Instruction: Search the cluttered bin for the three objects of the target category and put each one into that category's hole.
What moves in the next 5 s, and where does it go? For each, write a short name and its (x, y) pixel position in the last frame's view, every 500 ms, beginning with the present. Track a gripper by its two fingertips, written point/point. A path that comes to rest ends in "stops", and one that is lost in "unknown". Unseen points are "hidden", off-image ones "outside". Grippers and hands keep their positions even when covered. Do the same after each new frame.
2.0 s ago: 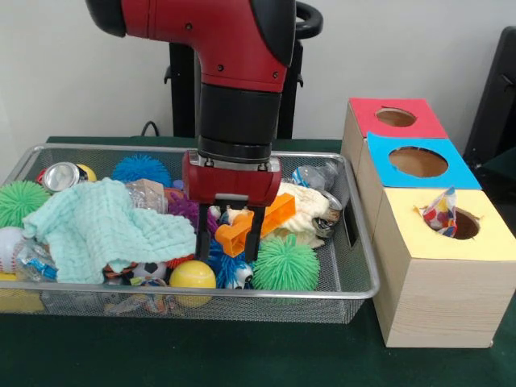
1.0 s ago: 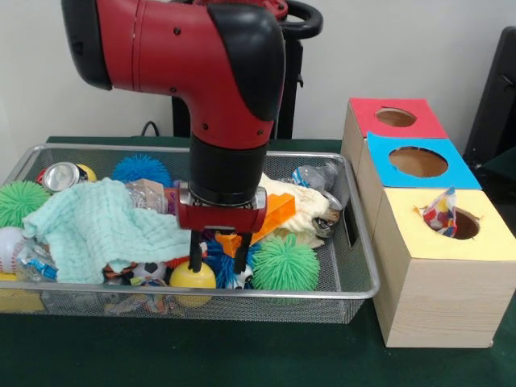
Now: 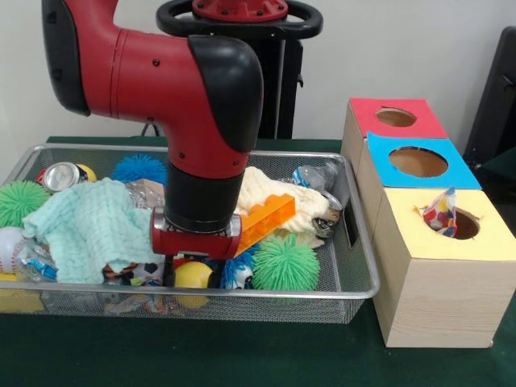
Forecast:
crumpled polka-dot paper: (145, 297) (145, 297) (143, 297) (141, 297) (140, 297) (140, 297) (139, 296) (137, 295) (134, 294) stops
smooth yellow ball: (192, 285) (192, 283) (186, 281) (186, 281) (185, 281) (185, 281) (183, 279) (179, 278) (175, 277) (172, 277) (168, 277)
gripper: (202, 295)/(169, 293) (200, 304)/(168, 303) (194, 305)/(162, 303) (190, 305)/(159, 303) (188, 307)/(157, 305) (187, 308)/(156, 306) (184, 307)/(155, 305) (177, 306)/(149, 304) (169, 306)/(142, 303) (163, 306)/(137, 303) (159, 306)/(133, 303)

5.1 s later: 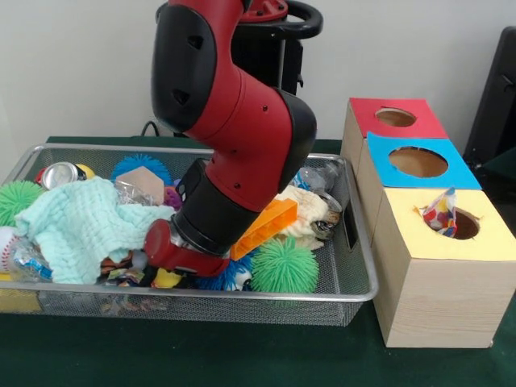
crumpled polka-dot paper: (131, 293) (128, 292) (127, 292) (131, 289) (157, 279) (205, 260) (252, 228) (289, 205) (338, 197) (399, 192) (446, 193)
smooth yellow ball: (168, 277) (170, 279) (170, 279) (177, 280) (183, 283) (185, 288) stops
gripper: (155, 306)/(133, 303) (130, 305)/(130, 305) (130, 307)/(130, 307) (133, 306)/(133, 306) (176, 297)/(176, 297) (237, 266)/(237, 266) (283, 230)/(283, 230) (318, 203)/(318, 203) (363, 196)/(363, 196) (443, 191)/(443, 191) (487, 191)/(487, 191)

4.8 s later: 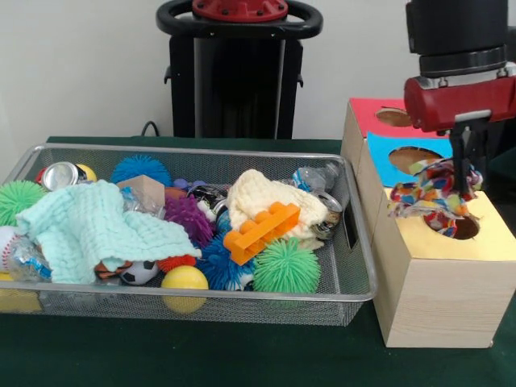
crumpled polka-dot paper: (438, 190) (464, 201) (485, 206) (487, 205) (489, 204) (486, 203) (478, 204) (465, 199) (441, 191) (416, 183) (405, 190)
gripper: (470, 189)/(470, 189) (502, 204)/(502, 204) outside (514, 244)/(514, 244) (514, 244)/(514, 244) (513, 242)/(513, 242) (513, 229)/(513, 229) (505, 209)/(505, 209) (477, 200)/(477, 200) (449, 194)/(449, 194) (432, 205)/(432, 205)

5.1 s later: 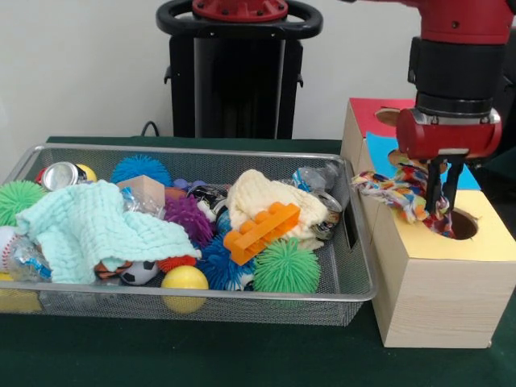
crumpled polka-dot paper: (403, 192) (408, 197) (422, 207) (439, 221) hidden hidden hidden hidden hidden hidden hidden
gripper: (434, 213)/(434, 213) (438, 225)/(438, 225) (440, 243)/(440, 243) (438, 282)/(438, 282) (433, 278)/(433, 278) stops

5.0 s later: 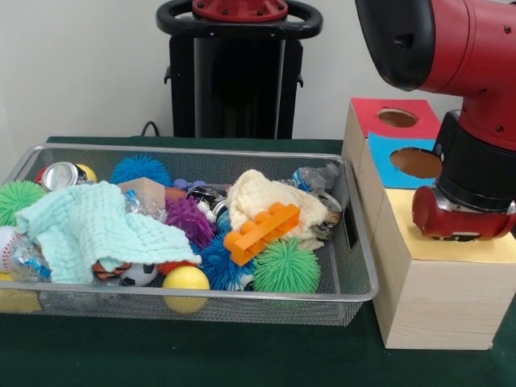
crumpled polka-dot paper: hidden hidden (445, 218) (448, 203) (445, 202) (443, 206) (442, 205) (442, 206) (443, 206) (446, 205) (447, 204)
gripper: (434, 277)/(430, 277) (433, 276)/(429, 276) (438, 247)/(430, 247) (450, 213)/(436, 213) (454, 217)/(420, 217) (445, 224)/(412, 223) (440, 223)/(408, 222) (440, 225)/(407, 224) (448, 234)/(414, 233) (455, 232)/(421, 230) (464, 221)/(432, 221)

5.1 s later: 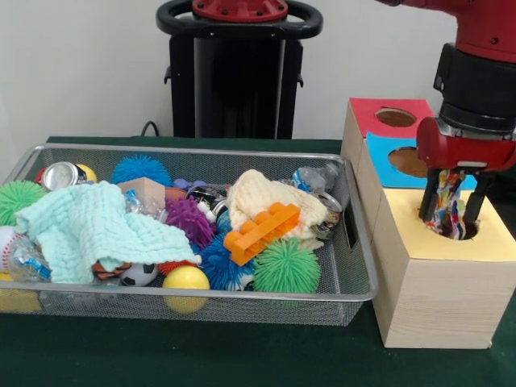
gripper: (464, 221)/(432, 221) (446, 211)/(416, 209) (441, 218)/(411, 215) (442, 219)/(410, 216) (443, 218)/(411, 215) (440, 213)/(408, 210) (445, 198)/(412, 195) (452, 189)/(419, 187) (440, 205)/(408, 204) (442, 212)/(410, 210) (442, 212)/(410, 211)

